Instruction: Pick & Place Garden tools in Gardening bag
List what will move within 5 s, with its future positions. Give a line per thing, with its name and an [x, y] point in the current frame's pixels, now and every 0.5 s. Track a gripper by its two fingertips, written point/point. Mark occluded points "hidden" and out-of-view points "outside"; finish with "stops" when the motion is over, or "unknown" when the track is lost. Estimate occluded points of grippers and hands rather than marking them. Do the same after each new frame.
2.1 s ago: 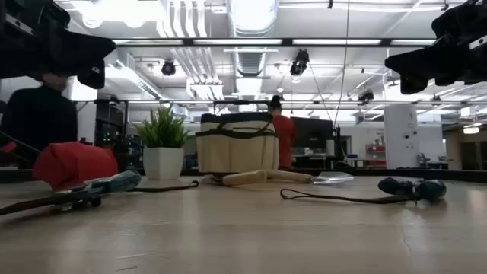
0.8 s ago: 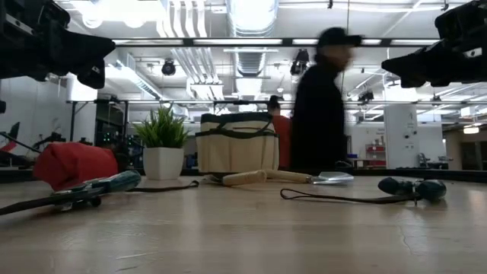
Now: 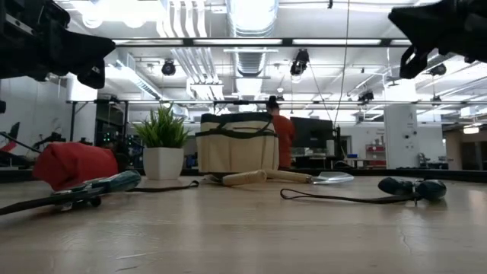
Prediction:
red rolled gardening gloves: [75, 166] [75, 166] [75, 166] [75, 166] [75, 166] [75, 166] [74, 167] [83, 169] [161, 108] [216, 52] [226, 78]
robot's left gripper: [115, 54]/[112, 52] [115, 55]/[112, 53] [115, 52]/[113, 50] [123, 35]/[121, 31] [127, 93]/[127, 83] [95, 125]/[101, 114] [85, 158]/[93, 152] [107, 164]/[107, 164] [182, 85]/[183, 85] [213, 43]/[215, 43] [224, 79]/[226, 79]
robot's right gripper: [389, 14]/[388, 16] [379, 33]/[377, 35] [378, 35]/[377, 37] [376, 50]/[375, 52] stops

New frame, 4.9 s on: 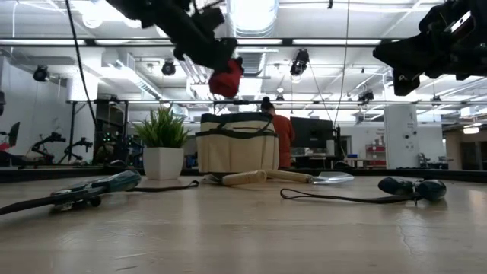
beige and green gardening bag: [237, 145] [238, 144] [237, 145] [237, 145] [237, 145] [237, 146] [237, 146] [241, 145] [245, 143] stops
robot's left gripper: [223, 71]/[225, 72] [238, 94]/[243, 95] [245, 87]/[251, 87] [244, 96]/[248, 96] [238, 108]/[242, 109] [235, 113]/[239, 115] [240, 121]/[241, 121] [247, 118]/[247, 118] [247, 101]/[247, 101] [243, 104]/[244, 103] [236, 110]/[237, 110]

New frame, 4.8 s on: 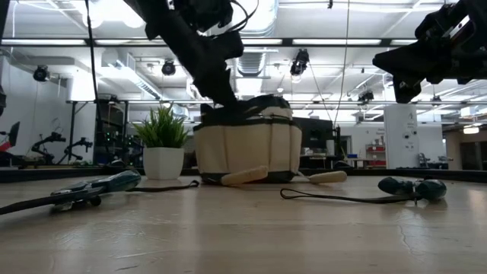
robot's left gripper: [236, 111]/[236, 111] [236, 110]/[237, 110] [238, 93]/[241, 91] [234, 38]/[235, 30] [187, 27]/[187, 26] [143, 45]/[142, 44] [124, 59]/[123, 59] [114, 56]/[114, 55] [111, 63]/[110, 63] stops
robot's right gripper: [374, 60]/[373, 62] [374, 60]/[373, 62] [374, 61]/[373, 62] [374, 69]/[373, 71] [372, 88]/[371, 90] [375, 100]/[374, 102] [379, 104]/[378, 106] [376, 129]/[376, 131] [353, 120]/[353, 122] [326, 148]/[331, 153] [326, 181]/[331, 180]

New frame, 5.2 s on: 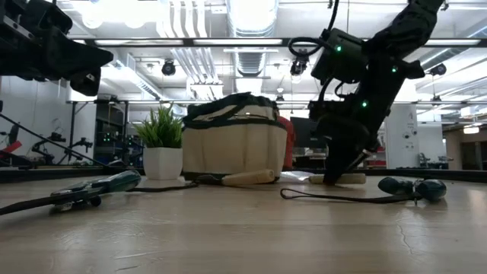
metal trowel with wooden handle: [321, 178] [351, 179] [357, 179] [364, 179] [364, 179] [364, 179] [364, 178] [361, 176] [345, 173] [330, 169] [319, 170]
robot's right gripper: [327, 186]/[331, 185] [368, 187]/[369, 186] [382, 179]/[382, 180] [346, 149]/[349, 151] [331, 163]/[334, 167] [329, 176]/[330, 183] [324, 180]/[325, 183] [323, 171]/[323, 171] [308, 110]/[308, 110] [291, 51]/[291, 51] [291, 67]/[291, 67]

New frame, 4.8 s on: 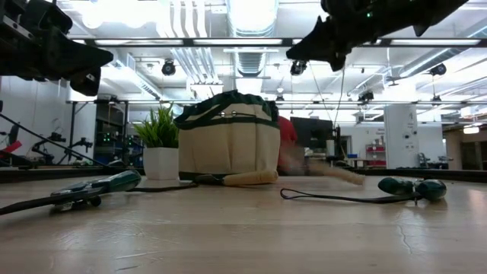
metal trowel with wooden handle: [321, 167] [317, 174] [316, 176] [315, 176] [315, 177] [315, 178] [320, 172] [320, 136] [306, 105] [287, 89] [268, 73]
robot's right gripper: [287, 56]/[287, 56] [308, 101]/[308, 102] [310, 145]/[317, 150] [299, 169]/[308, 179] [295, 171]/[301, 183] [295, 176]/[298, 182] [296, 172]/[296, 172] [305, 137]/[305, 137] [295, 65]/[295, 65] [279, 57]/[279, 57] [262, 53]/[262, 53]

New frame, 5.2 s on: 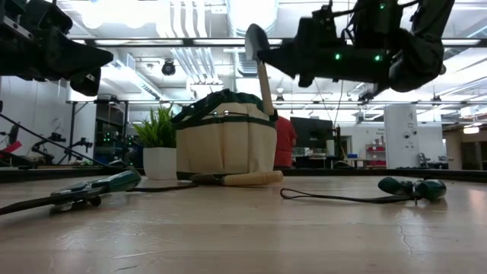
beige and green gardening bag: [225, 138] [225, 138] [225, 138] [225, 138] [225, 138] [225, 138] [229, 138] [231, 139] [232, 140] [233, 141] [237, 143]
metal trowel with wooden handle: [260, 66] [251, 58] [241, 50] [232, 43] [216, 31] [185, 58] [194, 70] [200, 80] [203, 89] [204, 100] [203, 113]
robot's right gripper: [258, 56]/[258, 56] [254, 63]/[254, 63] [254, 46]/[254, 46] [230, 31]/[230, 31] [218, 14]/[218, 14] [182, 38]/[182, 38] [191, 56]/[191, 56] [198, 72]/[198, 72] [199, 78]/[199, 78] [204, 90]/[204, 90] [207, 102]/[213, 103]

